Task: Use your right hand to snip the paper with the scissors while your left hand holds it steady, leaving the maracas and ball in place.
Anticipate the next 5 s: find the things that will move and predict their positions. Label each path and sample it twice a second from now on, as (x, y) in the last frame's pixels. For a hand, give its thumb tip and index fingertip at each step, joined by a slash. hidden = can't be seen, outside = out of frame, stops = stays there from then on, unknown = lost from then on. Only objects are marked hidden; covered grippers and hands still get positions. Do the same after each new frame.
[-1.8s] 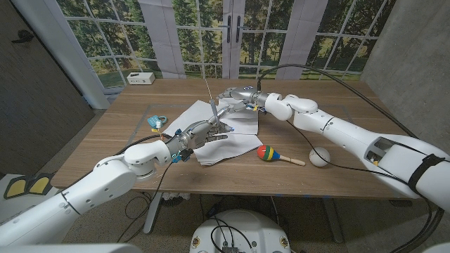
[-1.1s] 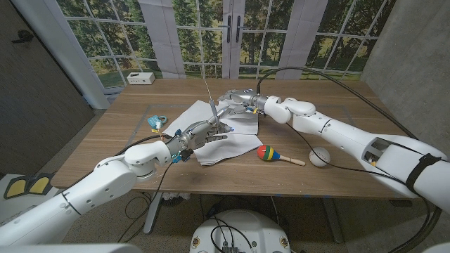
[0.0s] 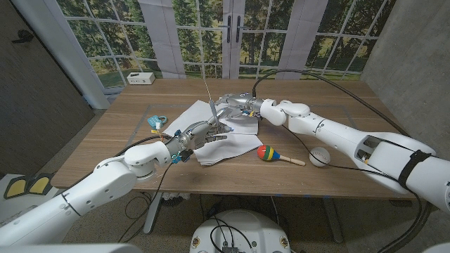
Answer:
right robot hand: (225, 117)/(215, 105) (224, 119)/(214, 105) (221, 119)/(214, 106) (221, 119)/(213, 107) (220, 119)/(213, 108) (218, 119)/(211, 110) (217, 120)/(210, 113) (216, 120)/(210, 114) (215, 120)/(211, 116) stops

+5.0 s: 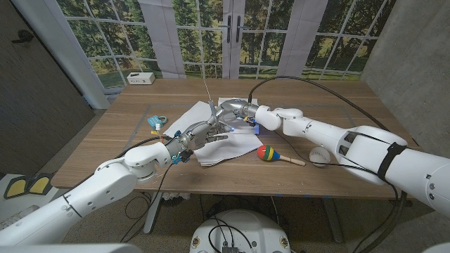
white paper sheet: (198, 122) (200, 120) (202, 115) (208, 107) (211, 99) (213, 91) (214, 89) (215, 87) (216, 85) (218, 80) (220, 76)
right robot hand: (215, 119)/(213, 117) (216, 115)/(214, 113) (219, 109)/(217, 106) (226, 103)/(224, 99) (230, 100)/(228, 96) (233, 98)/(231, 93) (235, 96)/(234, 91) (236, 94)/(236, 89) (238, 91)/(238, 86) (238, 84)/(238, 79) (240, 78)/(239, 73)

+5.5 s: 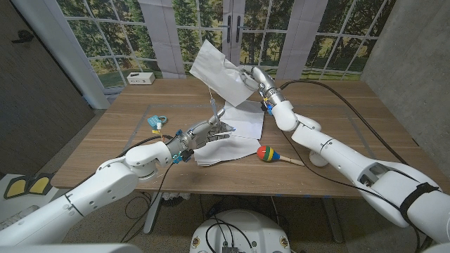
white paper sheet: (221, 74) (222, 74) (223, 74) (224, 73) (224, 71) (225, 70) (227, 70) (232, 73) (235, 75) stops
right robot hand: (242, 75)/(240, 70) (242, 75)/(239, 68) (242, 74)/(237, 66) (242, 74)/(236, 65) (242, 74)/(236, 67) (243, 75)/(237, 68) (245, 76)/(239, 69) (249, 77)/(243, 71) (252, 79)/(245, 73) stops

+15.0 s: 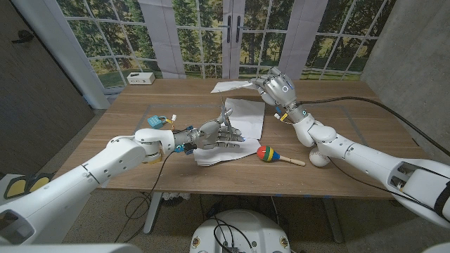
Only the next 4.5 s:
white paper sheet: (238, 86) (239, 86) (240, 86) (241, 87) (243, 88) (245, 92) (248, 98) (252, 104) stops

